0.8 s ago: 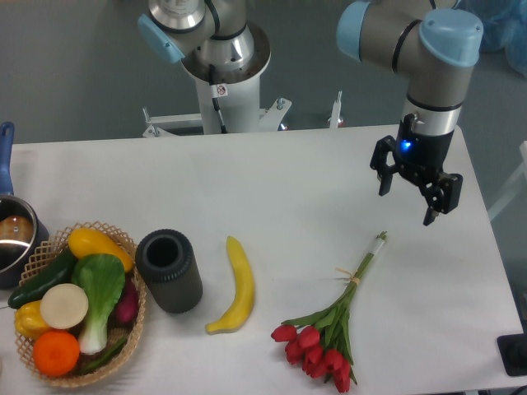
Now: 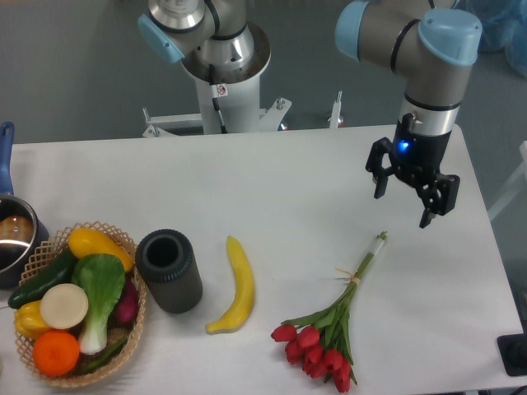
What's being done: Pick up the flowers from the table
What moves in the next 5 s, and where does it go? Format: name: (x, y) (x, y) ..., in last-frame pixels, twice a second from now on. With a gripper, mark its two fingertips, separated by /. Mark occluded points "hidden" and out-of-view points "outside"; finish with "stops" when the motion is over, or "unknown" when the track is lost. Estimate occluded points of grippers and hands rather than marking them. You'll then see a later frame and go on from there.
bunch of red tulips: (333, 323) (333, 323) (333, 323) (333, 323) (333, 323) (333, 323) (333, 323) (335, 321) (346, 315) (357, 308) (366, 303)
gripper: (423, 223)/(381, 197) (407, 232)/(363, 208) (378, 282)/(336, 255) (370, 307)/(330, 279) (366, 310)/(327, 284) (365, 317)/(326, 292) (356, 317)/(329, 299) (349, 314)/(334, 303) (348, 311)/(337, 304) (360, 302)/(347, 294) (383, 284)/(368, 277)

